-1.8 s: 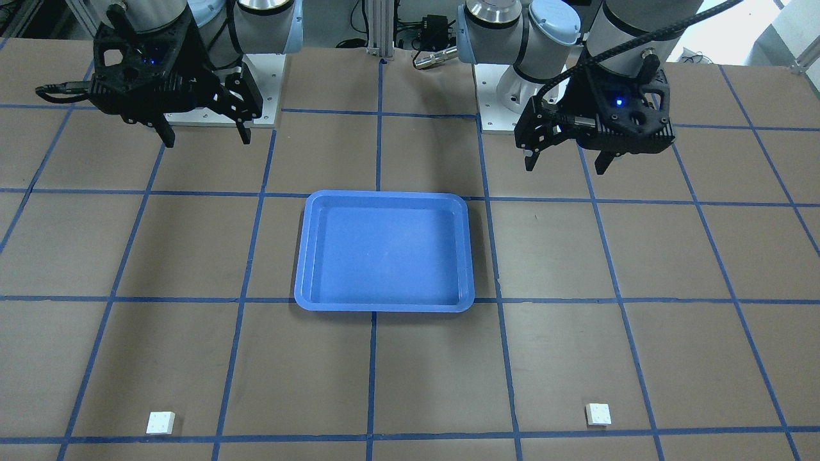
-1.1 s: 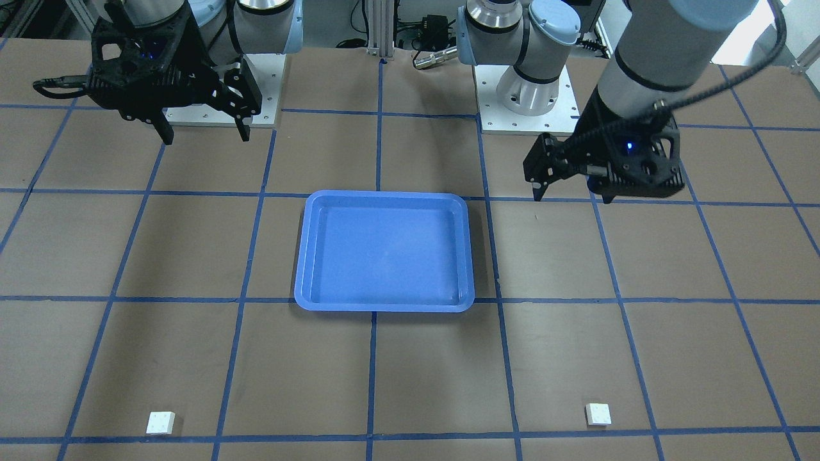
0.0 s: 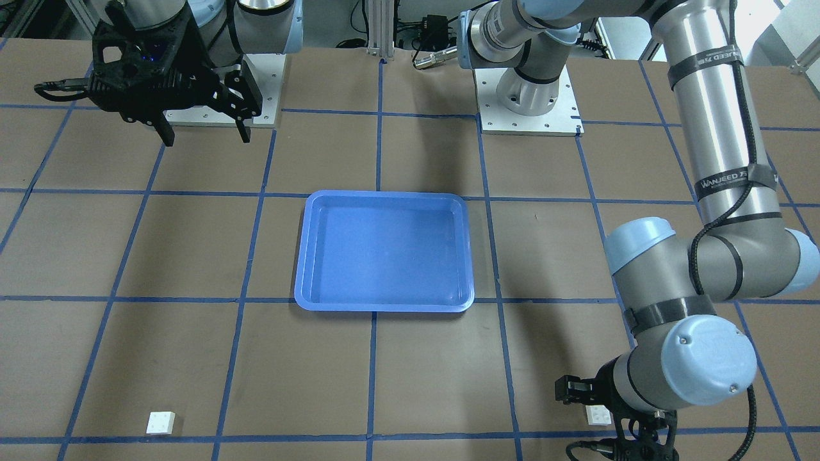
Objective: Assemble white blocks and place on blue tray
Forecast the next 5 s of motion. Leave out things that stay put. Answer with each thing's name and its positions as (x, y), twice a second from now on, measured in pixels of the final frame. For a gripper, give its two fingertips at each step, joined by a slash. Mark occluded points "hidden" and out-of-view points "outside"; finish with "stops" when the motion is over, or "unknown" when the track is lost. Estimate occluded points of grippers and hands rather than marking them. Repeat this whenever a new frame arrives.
white block: (598, 414) (598, 414) (598, 414) (598, 414) (591, 410) (570, 391) (496, 313) hidden hidden hidden hidden
robot's left gripper: (613, 402)/(565, 396) (623, 411)/(575, 406) (625, 411)/(580, 407) (619, 415)/(579, 411) (607, 412)/(583, 410) (584, 396)/(565, 393) (506, 311)/(487, 308) (432, 263)/(414, 263) (399, 250)/(382, 250) (396, 250)/(380, 250) (401, 254)/(372, 254)
robot's right gripper: (245, 138)/(175, 142) (221, 169)/(151, 173) (185, 229)/(123, 252) (160, 305)/(108, 343) (155, 361)/(113, 414) (173, 391)/(142, 449) (164, 398)/(136, 456) (159, 395)/(132, 452) (160, 388)/(140, 444) (168, 380)/(153, 434) (170, 387)/(159, 429)

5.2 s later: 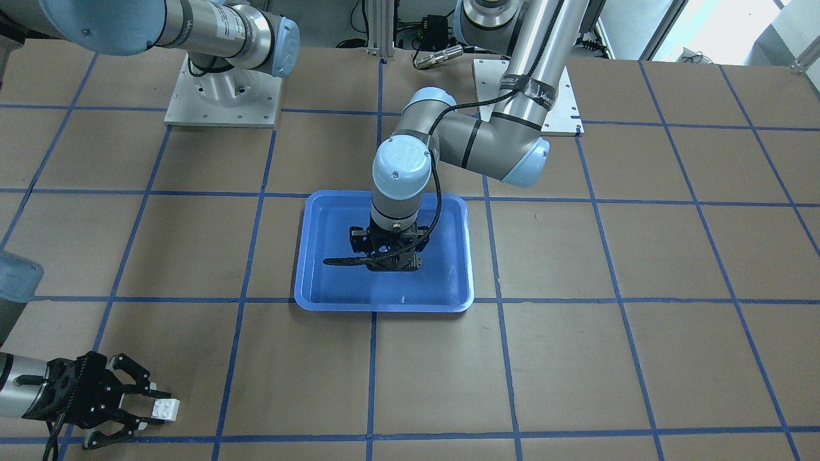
white block: (165, 410) (201, 377) (237, 345) (293, 296) (338, 262) (356, 260) (373, 259) stops
robot's left gripper: (401, 256)/(370, 256) (419, 264)/(381, 263) (428, 267)/(408, 266) (408, 263)/(408, 263) (405, 262)/(405, 262) stops
robot's right gripper: (170, 395)/(163, 422) (173, 390)/(168, 412) (237, 336)/(235, 357) (292, 272)/(293, 290) (344, 253)/(346, 270) (369, 250)/(370, 265) (373, 251)/(373, 267) (374, 250)/(374, 266) (375, 249)/(375, 265) (372, 239)/(370, 273) (356, 237)/(345, 279)

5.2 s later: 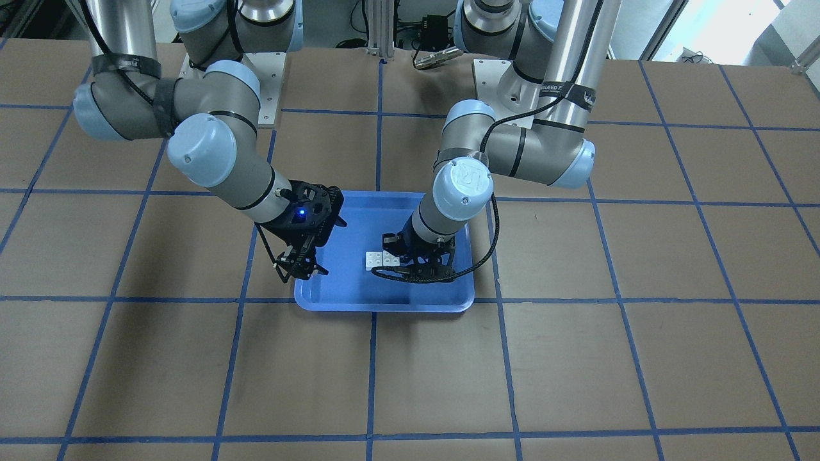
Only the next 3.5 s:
robot's left gripper: (403, 258)/(403, 258) (400, 258)/(400, 258) (401, 261)/(400, 261) (429, 275)/(423, 275) (509, 261)/(474, 259) (551, 229)/(490, 226) (574, 193)/(512, 191) (585, 186)/(520, 183)
robot's right gripper: (343, 226)/(326, 269) (310, 183)/(283, 230) (276, 141)/(226, 178) (247, 133)/(180, 141) (241, 142)/(174, 136) stops

